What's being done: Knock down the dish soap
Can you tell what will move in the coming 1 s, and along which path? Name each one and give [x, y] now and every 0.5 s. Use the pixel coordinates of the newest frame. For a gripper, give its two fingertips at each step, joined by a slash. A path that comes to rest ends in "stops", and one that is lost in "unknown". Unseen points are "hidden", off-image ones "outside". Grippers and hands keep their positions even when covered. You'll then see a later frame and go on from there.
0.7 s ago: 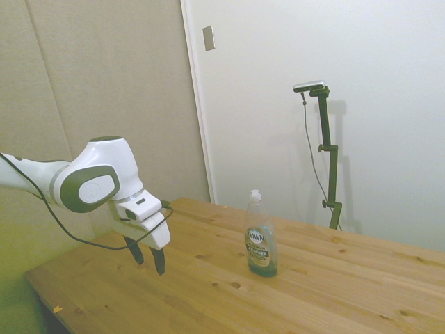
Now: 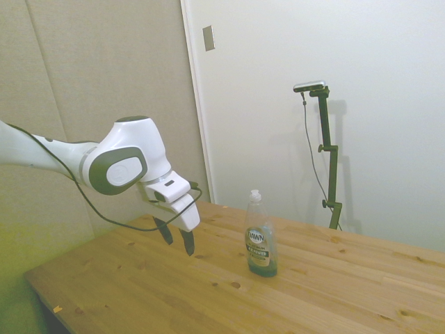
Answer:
gripper: [191, 250]/[172, 240] [222, 246]/[209, 240] [243, 244]/[239, 242]

